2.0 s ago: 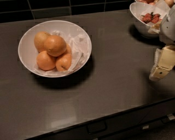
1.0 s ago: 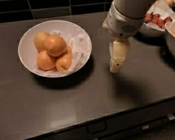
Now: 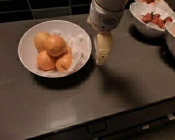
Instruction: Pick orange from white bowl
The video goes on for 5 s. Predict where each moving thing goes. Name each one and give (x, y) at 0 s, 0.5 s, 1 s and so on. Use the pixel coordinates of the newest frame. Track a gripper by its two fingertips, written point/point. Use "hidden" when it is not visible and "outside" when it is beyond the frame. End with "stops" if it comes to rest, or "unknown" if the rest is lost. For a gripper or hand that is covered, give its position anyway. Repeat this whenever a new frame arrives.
robot gripper: (100, 64)/(89, 22) (95, 62)/(85, 20) (82, 57)/(73, 17) (73, 54)/(64, 15) (69, 52)/(60, 14) (66, 51)/(58, 14) (67, 54)/(59, 18) (65, 55)/(57, 21) (63, 56)/(55, 23) (62, 56)/(54, 25) (61, 56)/(53, 27)

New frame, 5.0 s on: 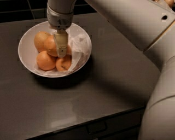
robot gripper: (61, 56)/(53, 27) (61, 57)/(53, 27) (60, 58)/(52, 29) (59, 58)/(51, 30) (57, 57)/(50, 32) (56, 56)/(50, 33) (56, 55)/(50, 34) (55, 54)/(50, 34) (54, 54)/(50, 34) (54, 54)/(50, 34) (53, 54)/(49, 33)

